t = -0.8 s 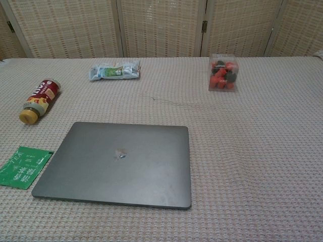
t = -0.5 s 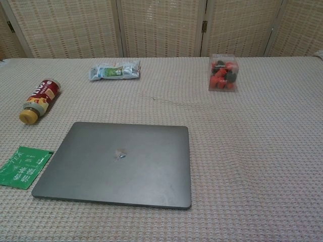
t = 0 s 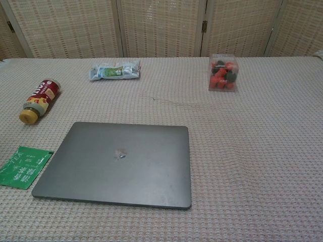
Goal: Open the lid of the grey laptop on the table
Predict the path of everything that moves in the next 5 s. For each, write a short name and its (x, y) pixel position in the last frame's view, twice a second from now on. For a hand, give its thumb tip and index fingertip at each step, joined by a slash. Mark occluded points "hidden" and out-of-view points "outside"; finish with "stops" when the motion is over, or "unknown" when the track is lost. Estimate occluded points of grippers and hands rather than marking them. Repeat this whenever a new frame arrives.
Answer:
grey laptop: (120, 162) (120, 162) (120, 162) (120, 162) (120, 162) (121, 158) (124, 149) (127, 141) (130, 138) stops
left robot hand: outside (41, 144)/(78, 91) (78, 180)/(123, 123) (107, 211)/(157, 150) (109, 209)/(153, 148) (109, 200)/(149, 141) (115, 172)/(146, 133) (122, 139)/(147, 115) (125, 123)/(151, 102) (127, 120)/(152, 98) (126, 120)/(152, 96)
right robot hand: outside outside outside outside outside outside outside outside (289, 167)/(238, 146) (247, 166)/(202, 150) (204, 167)/(167, 155)

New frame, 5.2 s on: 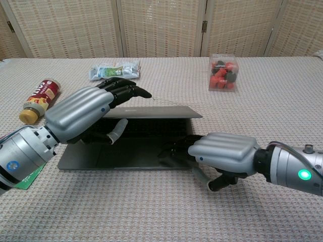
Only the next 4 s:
grey laptop: (131, 138) (129, 137) (127, 135) (127, 122) (126, 103) (127, 97) (127, 95) stops
left robot hand: (126, 120)/(151, 96) (124, 119)/(149, 94) (127, 118)/(150, 80) (114, 86)/(125, 40) (90, 60)/(89, 18) (75, 50)/(69, 13) (77, 44)/(69, 8) (75, 45)/(68, 13) (56, 60)/(55, 21)
right robot hand: (194, 169)/(158, 157) (190, 170)/(156, 160) (186, 169)/(154, 159) (183, 165)/(152, 155) (182, 163)/(151, 154) (181, 162)/(150, 153) (182, 161)/(151, 152) (182, 160)/(151, 151) (215, 119)/(180, 105)

